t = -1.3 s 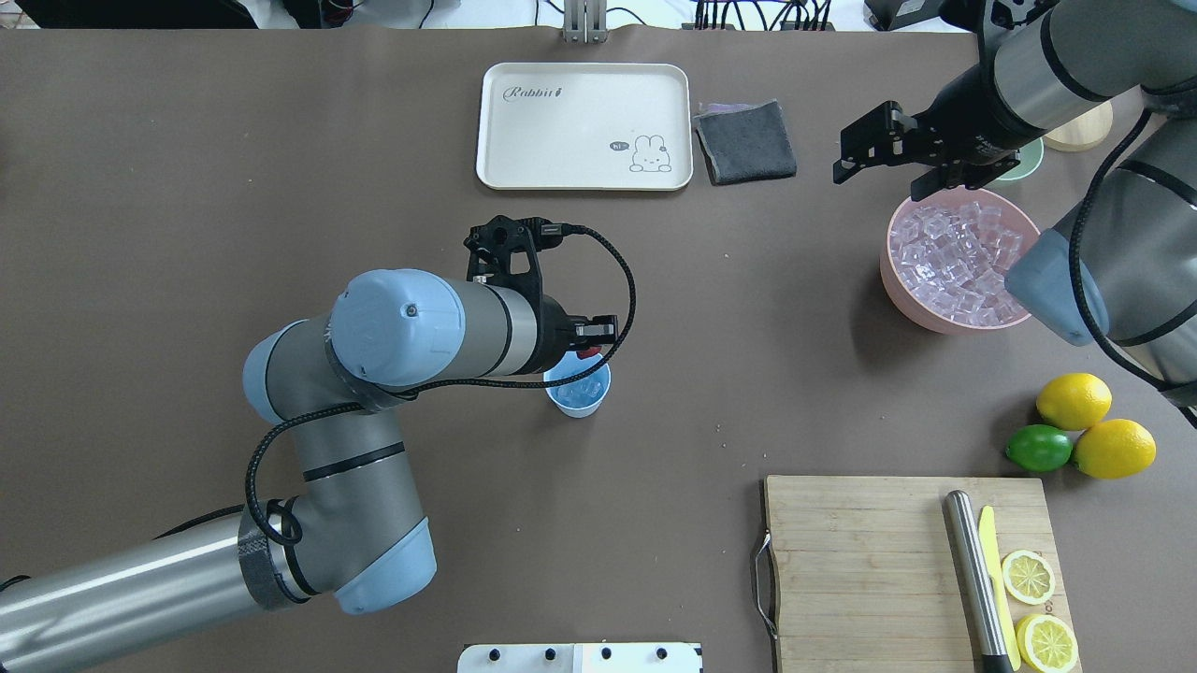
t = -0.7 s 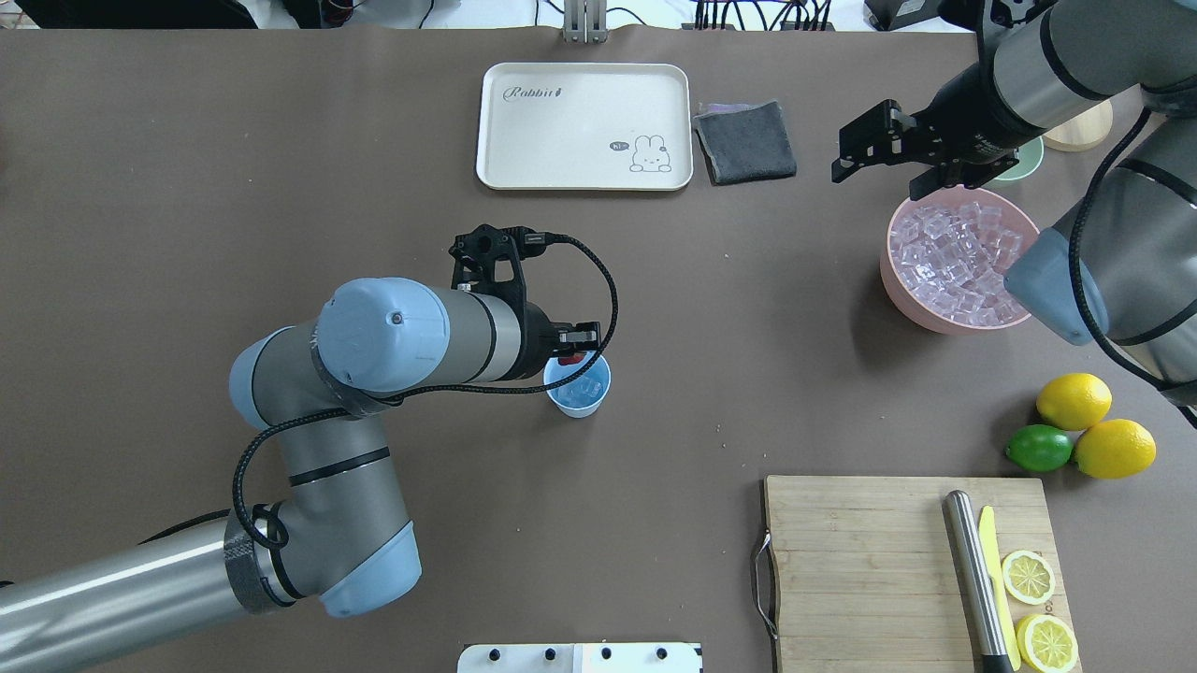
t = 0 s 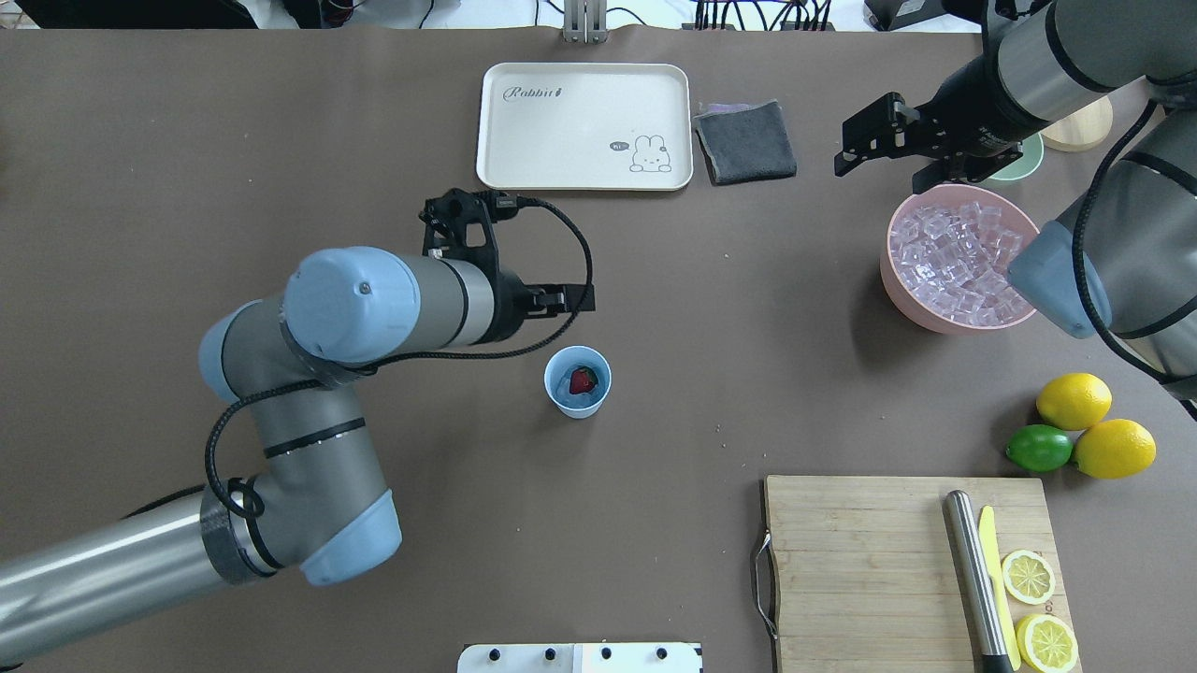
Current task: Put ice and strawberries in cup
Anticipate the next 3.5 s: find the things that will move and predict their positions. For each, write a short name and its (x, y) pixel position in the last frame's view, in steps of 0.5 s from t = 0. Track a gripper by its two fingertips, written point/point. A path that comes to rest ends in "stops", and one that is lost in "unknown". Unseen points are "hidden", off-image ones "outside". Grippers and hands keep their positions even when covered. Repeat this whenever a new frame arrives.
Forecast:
robot's left gripper: (497, 278)/(566, 276) (354, 114)/(424, 127) (123, 58)/(199, 76) outside outside outside outside outside
robot's right gripper: (839, 168)/(911, 184) (900, 154)/(970, 163) (1128, 130)/(1191, 127) outside outside outside outside outside

